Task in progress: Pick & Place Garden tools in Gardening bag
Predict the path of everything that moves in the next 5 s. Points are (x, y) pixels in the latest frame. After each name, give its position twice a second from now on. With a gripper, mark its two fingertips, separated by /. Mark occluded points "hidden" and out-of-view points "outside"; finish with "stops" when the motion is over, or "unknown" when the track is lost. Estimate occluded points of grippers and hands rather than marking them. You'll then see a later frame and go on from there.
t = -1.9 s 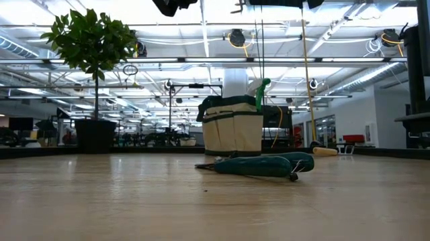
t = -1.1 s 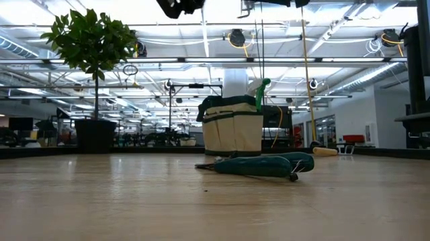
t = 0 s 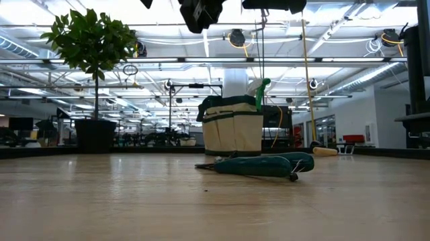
wooden-handled hand rake: (261, 9) (261, 10) (265, 11) (253, 18) (242, 25) (233, 49) (226, 83) (227, 101) (229, 104) (233, 106) (237, 109)
robot's left gripper: outside outside (256, 1)/outside (244, 28)/outside outside outside outside outside stops
robot's right gripper: (244, 4)/outside (244, 1)/outside (249, 8)/(251, 7) (252, 26)/(253, 25) (233, 31)/(234, 31) (223, 59)/(224, 60) (212, 89)/(214, 90) (220, 104)/(222, 104) (224, 107)/(227, 107) (221, 100)/(228, 99) (220, 85)/(229, 85)

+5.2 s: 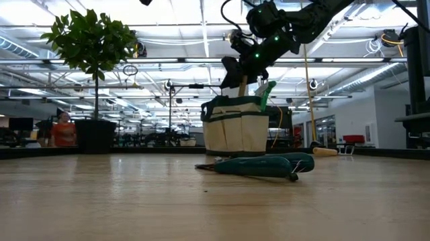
robot's left gripper: outside outside outside outside outside (195, 1)/outside (190, 10)/outside stops
robot's right gripper: (222, 88)/(229, 88) (225, 91)/(226, 91) (227, 98)/(228, 98) (223, 84)/(230, 85) (251, 55)/(257, 54) (307, 83)/(304, 80) (339, 130)/(329, 124) (334, 148)/(323, 142) (328, 159)/(318, 152) (323, 153)/(314, 146) (324, 160)/(318, 155)

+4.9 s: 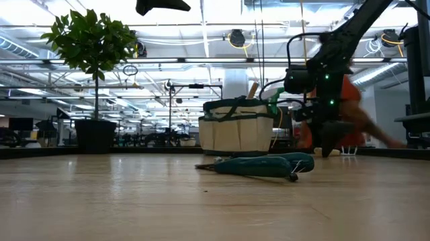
wooden-handled hand rake: (242, 113) (242, 113) (242, 113) (242, 113) (242, 113) (242, 113) (243, 113) (250, 114) stops
wooden-handled garden fork: (335, 151) (349, 151) (363, 150) (310, 96) (257, 42) (242, 70) (230, 93) hidden (221, 113) stops
robot's left gripper: (191, 9)/outside (191, 6)/outside outside outside outside outside outside outside outside outside outside
robot's right gripper: (325, 160)/(317, 154) (327, 162)/(325, 160) (332, 155)/(331, 154) (313, 113)/(313, 113) (257, 17)/(257, 20) (234, 51)/(235, 53) (221, 67)/(223, 68) (222, 80)/(224, 81) (221, 82)/(227, 84) (232, 24)/(234, 29) outside/(331, 19)

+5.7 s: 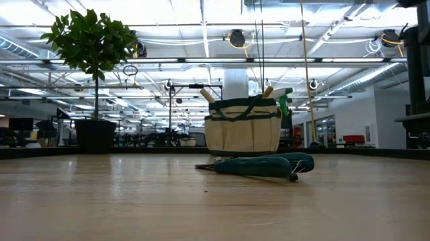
robot's right gripper: outside outside outside outside outside outside (337, 55)/(333, 55) outside outside outside outside

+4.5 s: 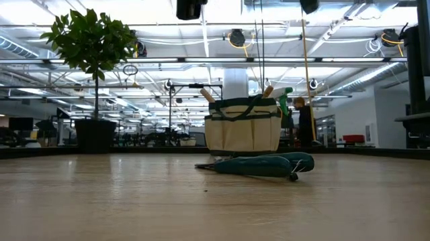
wooden-handled trowel: hidden hidden hidden (214, 32) (223, 35) (235, 48) (241, 90) (243, 101) (246, 112) (248, 116) (249, 116)
robot's left gripper: outside outside outside (222, 26)/(226, 18) (237, 11)/(239, 6) (236, 45)/(238, 41) (243, 79)/(245, 76) (240, 87)/(243, 84) (236, 88)/(246, 78) (234, 20)/outside (230, 41)/(227, 29)
robot's right gripper: outside outside outside outside (288, 18)/(294, 6) (297, 12)/(300, 19) (300, 12)/(301, 23) (300, 14)/(302, 26) (300, 14)/(302, 26) stops

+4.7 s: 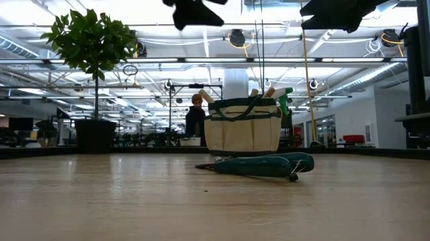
green-handled pruning shears: (257, 165) (257, 165) (257, 165) (256, 165) (245, 124) (237, 70) (239, 10) (245, 48) (244, 85) (246, 90) (243, 108)
robot's left gripper: (224, 22)/(226, 1) (256, 53)/(254, 48) (286, 93)/(281, 96) (297, 141)/(291, 155) (279, 168)/(278, 170) (270, 37)/(272, 33) outside (248, 43)/(250, 41) (248, 77)/(250, 76) (252, 84)/(254, 84) (252, 78)/(258, 78)
robot's right gripper: (301, 14)/(302, 26) (307, 11)/(303, 26) (331, 51)/(325, 61) (335, 53)/(329, 62) (336, 54)/(329, 63) (338, 58)/(331, 66) stops

